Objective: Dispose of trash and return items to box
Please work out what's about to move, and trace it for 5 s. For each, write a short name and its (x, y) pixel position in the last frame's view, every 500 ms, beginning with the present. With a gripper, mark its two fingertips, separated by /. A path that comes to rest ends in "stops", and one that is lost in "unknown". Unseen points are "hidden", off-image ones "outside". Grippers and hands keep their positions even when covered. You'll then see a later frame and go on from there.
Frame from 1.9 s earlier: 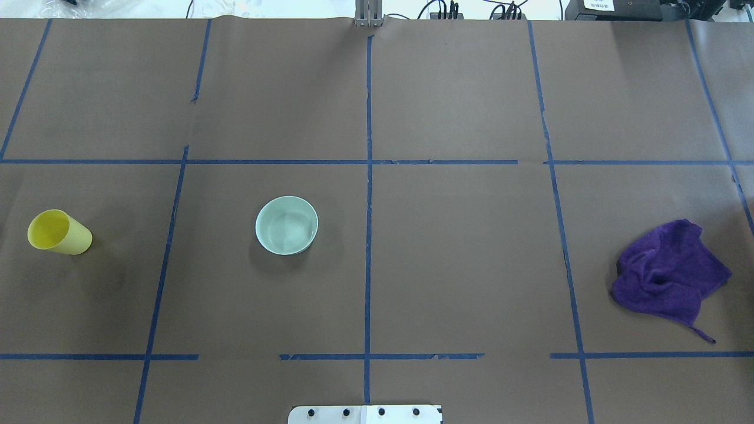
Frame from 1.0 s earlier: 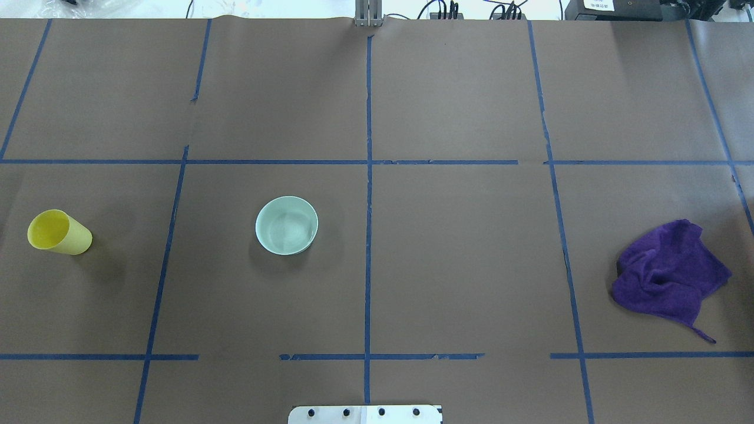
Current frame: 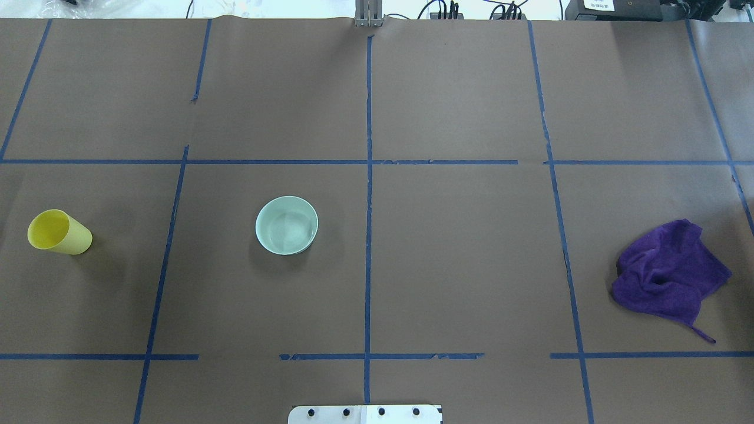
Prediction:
yellow cup: (60, 232) (60, 232) (60, 232) (60, 232) (60, 232) (61, 224) (42, 200) (14, 161) (0, 130) hidden hidden
robot's left gripper: outside outside/(34, 203) (3, 212)/(44, 216) (14, 224)/(54, 229) (34, 229)/(51, 232) (44, 224)/(46, 224) (32, 208)/(33, 208) outside outside outside outside
robot's right gripper: outside outside outside outside outside outside outside (707, 194)/(749, 202) (640, 222)/(684, 231) (615, 248)/(659, 256) (622, 263)/(667, 271)

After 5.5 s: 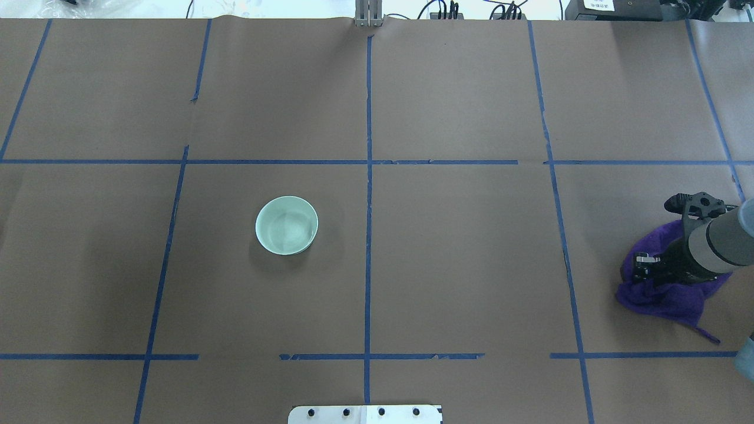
purple cloth: (672, 274) (668, 270) (683, 248) (699, 225) (725, 202) (736, 192) (742, 186) (745, 183) (748, 181) hidden hidden
robot's right gripper: (632, 275)/(658, 280) (643, 274)/(645, 274) (665, 251)/(667, 251) (725, 212)/(728, 213) outside outside outside outside outside outside outside

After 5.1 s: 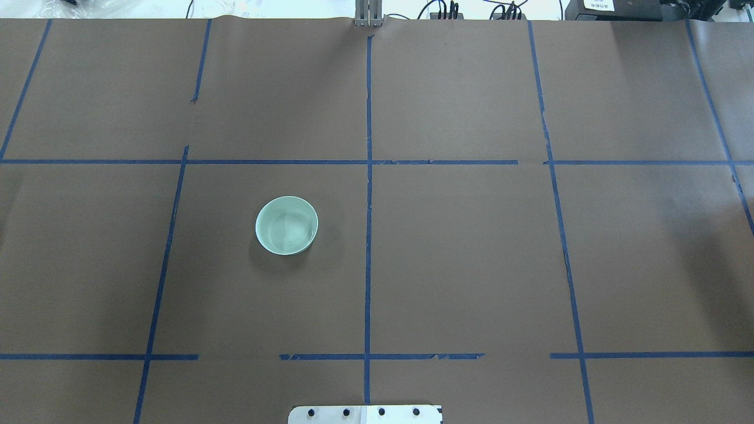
pale green bowl: (286, 225) (286, 225) (286, 225) (286, 225) (286, 225) (286, 225) (286, 225) (286, 225) (286, 225) (267, 201) (215, 155)
robot's left gripper: outside outside (50, 139)/(96, 132) (147, 165)/(191, 155) (192, 200)/(236, 190) (216, 223)/(259, 215) (231, 237)/(273, 229) (245, 242)/(278, 236) (264, 239)/(266, 238) (250, 218)/(251, 218) (196, 159)/(197, 159)

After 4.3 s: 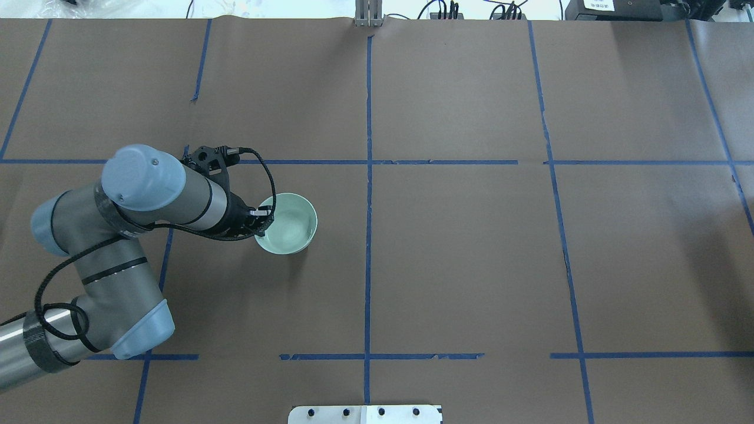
pale green bowl: (285, 224) (245, 172) (173, 136) (98, 103) (2, 81) hidden hidden hidden hidden hidden hidden
robot's left gripper: (261, 231)/(263, 231) (223, 188)/(224, 187) (155, 131)/(157, 130) (74, 106)/(76, 106) outside outside outside outside outside outside outside

